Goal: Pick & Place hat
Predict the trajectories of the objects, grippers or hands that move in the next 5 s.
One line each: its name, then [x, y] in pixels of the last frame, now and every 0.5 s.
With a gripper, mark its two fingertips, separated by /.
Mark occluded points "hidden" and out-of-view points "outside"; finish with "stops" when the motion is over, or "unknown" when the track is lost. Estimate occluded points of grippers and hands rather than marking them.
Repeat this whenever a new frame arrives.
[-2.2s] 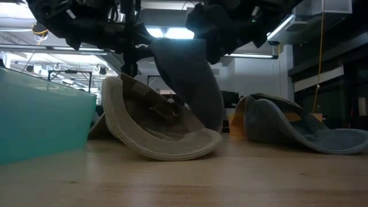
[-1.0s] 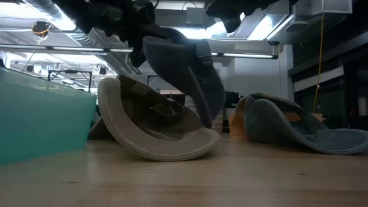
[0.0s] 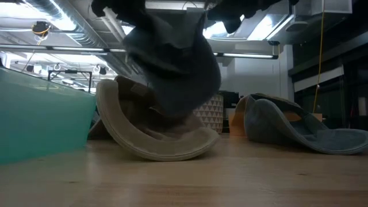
dark gray cap: [174, 62] [158, 43] [134, 28] [98, 20] [45, 34] [4, 41] [1, 32] [1, 44] [1, 56] hidden [2, 62]
robot's left gripper: [155, 31]/[154, 32] [146, 6]/[145, 6] outside outside outside outside outside [9, 10]/[5, 10] outside outside outside
robot's right gripper: [209, 16]/[208, 18] [209, 21]/[208, 23] [209, 21]/[208, 23] [209, 21]/[208, 23] [209, 21]/[208, 23] [206, 15]/[206, 18] [202, 8]/[201, 10] [203, 10]/[203, 13] [206, 16]/[206, 19] stops

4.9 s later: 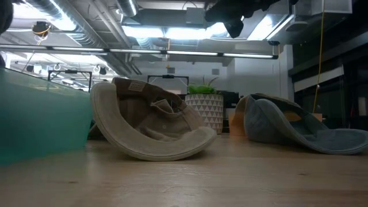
dark gray cap: [2, 62] hidden hidden hidden hidden hidden hidden [24, 70] stops
robot's left gripper: outside outside outside outside outside outside outside [25, 61]/[25, 60] [44, 68]/[43, 68] [1, 41]/outside outside
robot's right gripper: [206, 16]/[206, 19] [209, 20]/[208, 23] [209, 21]/[209, 23] [209, 21]/[209, 23] [209, 20]/[209, 24] [211, 17]/[211, 21] [219, 32]/[219, 35] [235, 54]/[235, 56] [240, 59]/[240, 60] stops

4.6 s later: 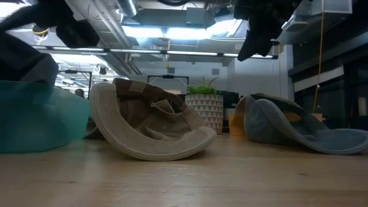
beige cap: [149, 121] [149, 121] [149, 121] [149, 121] [149, 121] [148, 121] [147, 122] [154, 115] [162, 106] [184, 74] [169, 52]
blue denim cap: [296, 126] [296, 126] [296, 126] [296, 127] [294, 127] [282, 124] [269, 122] [268, 122] [270, 122] [263, 120] [261, 120]
robot's left gripper: outside outside outside [145, 30]/[145, 30] [150, 42]/[150, 42] [150, 45]/[150, 45] [149, 45]/[149, 45] [149, 45]/[149, 44] [150, 44]/[150, 43] [152, 34]/[152, 34] [163, 15]/[163, 14]
robot's right gripper: [240, 58]/[239, 60] [242, 63]/[241, 64] [231, 76]/[231, 79] [225, 73]/[225, 76] [220, 84]/[220, 89] [221, 107]/[225, 122] [192, 126]/[201, 143] [189, 128]/[190, 130] [201, 111]/[201, 112] [216, 80]/[216, 79] [205, 50]/[205, 49]

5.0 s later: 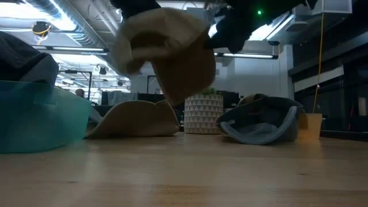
beige cap: [168, 51] [165, 44] [171, 44] [172, 45] [170, 40] [171, 37] [169, 36] [162, 38] [167, 47] [174, 58] [170, 61]
robot's left gripper: [164, 16]/[163, 15] outside outside [139, 12]/[136, 10] [147, 18]/[140, 13] [164, 16]/[163, 12] [163, 11]/[163, 11] [157, 5]/[158, 5] [163, 15]/[163, 15] [168, 32]/[168, 32] [174, 16]/[174, 16]
robot's right gripper: [204, 48]/[204, 47] [201, 42]/[202, 42] [206, 43]/[206, 43] [209, 42]/[209, 42] [206, 40]/[206, 40] [203, 36]/[203, 36] [202, 35]/[203, 35] [201, 37]/[203, 38] outside/[196, 5] outside outside

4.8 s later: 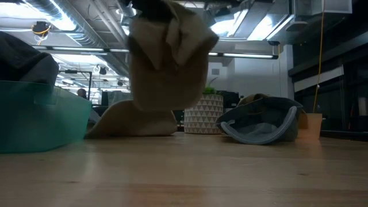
beige cap: [170, 59] [172, 63] [174, 67] [173, 71] [182, 72] [205, 65] [225, 45] [245, 58] [266, 71] [261, 86] [265, 93]
robot's left gripper: [170, 18]/[171, 18] [177, 15]/[177, 15] [172, 21]/[172, 21] [170, 24]/[170, 24] [172, 20]/[173, 18] [164, 4]/outside [163, 8]/[162, 3] [164, 26]/[163, 21] stops
robot's right gripper: outside outside/[179, 2] [174, 17]/[177, 19] [176, 22]/[176, 22] [184, 36]/[184, 36] [205, 26]/[205, 26] [224, 6]/[225, 6] [248, 11]/[248, 11] [264, 37]/[264, 37] [259, 60]/[259, 60] [264, 74]/[265, 74]

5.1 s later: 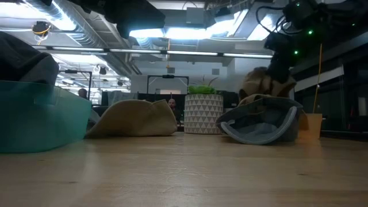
beige cap: [267, 94] [270, 99] [272, 104] stops
robot's left gripper: [164, 24]/[164, 19] [164, 25]/[164, 19] [164, 24]/[164, 19] [164, 25]/[164, 19] [164, 25]/[164, 20] [160, 33]/[159, 29] [161, 32]/[161, 28] [163, 28]/[164, 23] [144, 57]/[146, 54] [139, 94]/[142, 93] [136, 110]/[138, 111]
robot's right gripper: [265, 73]/[265, 73] [270, 88]/[270, 88] [271, 95]/[272, 95] [275, 86]/[280, 87] [276, 53]/[282, 57] [266, 38]/[271, 47] [263, 20]/[264, 31] [262, 37]/[261, 47] [252, 47]/[252, 55] [243, 64]/[246, 69] [241, 65]/[244, 69]

